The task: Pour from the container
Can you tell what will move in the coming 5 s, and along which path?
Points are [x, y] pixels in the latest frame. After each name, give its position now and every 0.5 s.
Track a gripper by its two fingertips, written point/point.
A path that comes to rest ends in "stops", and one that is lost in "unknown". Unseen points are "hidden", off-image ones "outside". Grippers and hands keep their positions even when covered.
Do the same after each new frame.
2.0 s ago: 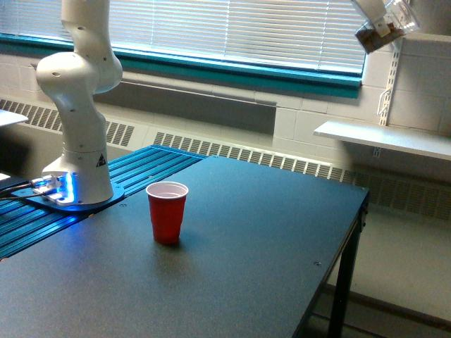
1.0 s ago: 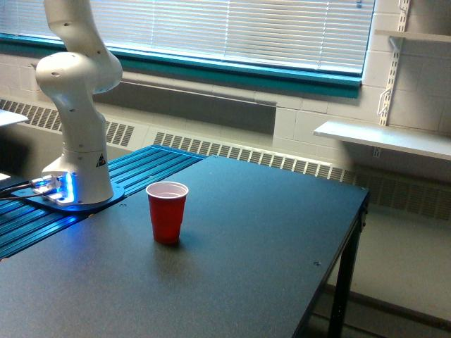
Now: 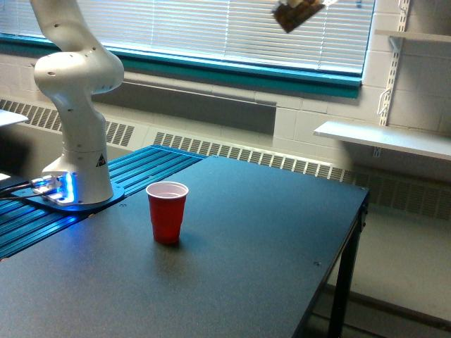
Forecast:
clear plastic container: [304, 1] [272, 17] [242, 31] [219, 49] [204, 62] [193, 72] [182, 81] [171, 91] [163, 96] [157, 100] [151, 104]
brown nuts: [295, 14] [260, 30] [231, 45] [208, 63] [193, 74] [182, 82] [172, 91] [161, 99] [155, 103] [149, 106] [144, 110]
gripper: [306, 11]/[307, 11] [271, 24]/[273, 25] [240, 43]/[242, 43] [216, 60]/[218, 61] [200, 75]/[202, 75] [185, 82]/[188, 82] [172, 92]/[175, 92] [166, 99]/[168, 99] [159, 103]/[162, 103] [152, 106]/[155, 107] [147, 109]/[150, 110]

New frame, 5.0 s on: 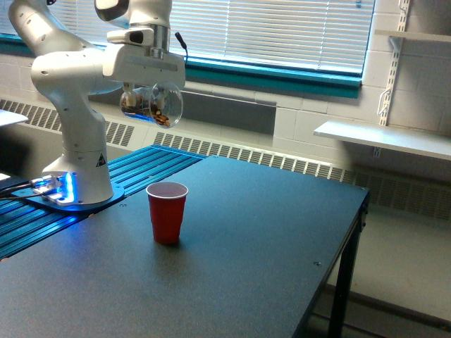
clear plastic container: [151, 104] [146, 106] [146, 112] [147, 119] [145, 123] [145, 126] [146, 129] [147, 132] [146, 137] [146, 141] [146, 146]
brown nuts: [144, 110] [140, 113] [139, 117] [142, 125] [143, 130] [143, 134] [144, 138] [145, 143] [146, 149] [147, 154] [152, 163]
gripper: [147, 109]/[150, 110] [141, 111]/[144, 111] [140, 116]/[143, 116] [142, 122]/[145, 122] [140, 125]/[143, 125] [139, 128]/[142, 129] [141, 132]/[144, 132] [141, 135]/[144, 135] [141, 138]/[143, 139] [140, 142]/[142, 142] [141, 145]/[143, 146]

